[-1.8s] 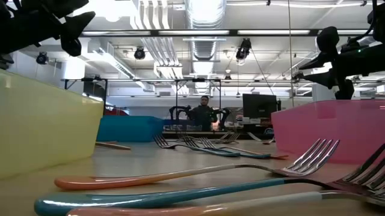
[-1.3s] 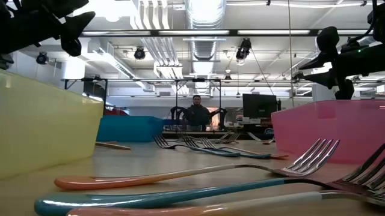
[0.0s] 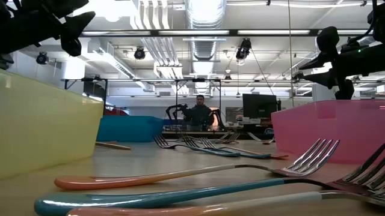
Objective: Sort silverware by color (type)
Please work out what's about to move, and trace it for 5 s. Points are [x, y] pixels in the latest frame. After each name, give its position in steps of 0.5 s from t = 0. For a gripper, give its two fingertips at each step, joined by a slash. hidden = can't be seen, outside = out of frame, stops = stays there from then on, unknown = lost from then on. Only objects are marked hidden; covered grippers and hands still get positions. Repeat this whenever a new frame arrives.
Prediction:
robot's right gripper: [301, 79]/[305, 86] [301, 79]/[305, 86] [301, 79]/[305, 86] [303, 79]/[306, 86] [302, 80]/[306, 86] [297, 77]/[300, 85] [298, 78]/[301, 84] [299, 80]/[303, 86] [283, 83]/[288, 86] [278, 106]/[284, 108] [279, 131]/[283, 131]

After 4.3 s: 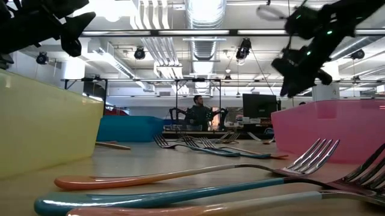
pink-handled fork: [273, 140] [273, 140] [273, 140] [273, 140] [273, 140] [276, 135] [286, 108] [314, 82] [333, 89] hidden hidden
robot's right gripper: [282, 99]/[287, 99] [279, 121]/[284, 121] [276, 137]/[280, 137] [273, 144]/[277, 144] [273, 147]/[276, 146] [279, 143]/[279, 143] [276, 102]/[276, 102] [300, 86]/[300, 86] [329, 103]/[329, 104] [299, 85]/[300, 89] [288, 104]/[296, 104]

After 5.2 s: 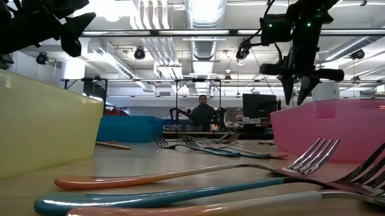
blue-handled fork: [279, 142] [279, 142] [279, 142] [279, 142] [279, 142] hidden [242, 107] [190, 82] [156, 88] [134, 104] [129, 98]
robot's right gripper: [284, 108]/[292, 109] [280, 134]/[289, 135] [276, 137]/[285, 138] [272, 147]/[281, 148] [279, 149]/[281, 150] [288, 144]/[288, 144] [229, 101]/[229, 101] [197, 74]/[197, 74] [160, 73]/[160, 73] [136, 92]/[136, 92] [131, 94]/[131, 94]

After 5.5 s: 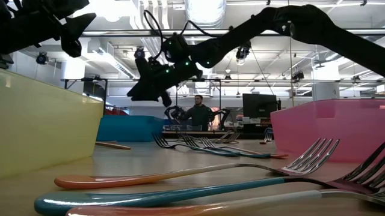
pink-handled fork: [267, 139] [267, 139] [267, 139] [267, 139] [267, 139] [266, 139] [263, 136] [276, 100] [304, 72] [354, 84] hidden
robot's right gripper: [130, 89]/[134, 93] [186, 99]/[190, 101] [230, 127]/[234, 127] [256, 130]/[261, 130] [258, 142]/[264, 142] [264, 150]/[269, 150] [255, 141]/[255, 141] [245, 90]/[245, 90] [305, 78]/[305, 78] [355, 92]/[355, 93] [328, 84]/[330, 89]

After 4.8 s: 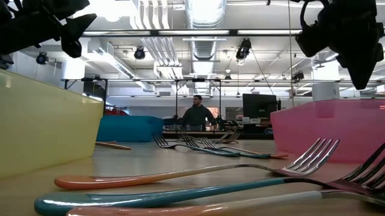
pink-handled fork: [214, 140] [214, 140] [214, 140] [214, 140] [214, 140] [215, 140] [215, 140] [221, 131] [235, 104] [290, 77] [343, 90]
robot's right gripper: [354, 90]/[356, 94] [263, 81]/[268, 84] [223, 109]/[225, 110] [211, 133]/[212, 132] [211, 141]/[212, 140] [214, 147]/[215, 146] [216, 152]/[217, 152] [216, 143]/[216, 143] [227, 106]/[227, 106] [290, 77]/[290, 77] [349, 101]/[349, 101]

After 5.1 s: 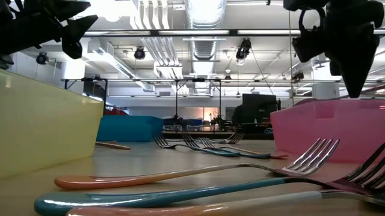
robot's right gripper: [349, 102]/[349, 102] [284, 81]/[285, 85] [215, 99]/[220, 100] [207, 127]/[211, 127] [211, 138]/[215, 138] [214, 144]/[216, 144] [214, 137]/[215, 137] [208, 104]/[209, 104] [210, 120]/[211, 120] [215, 137]/[219, 137] [217, 146]/[219, 146]

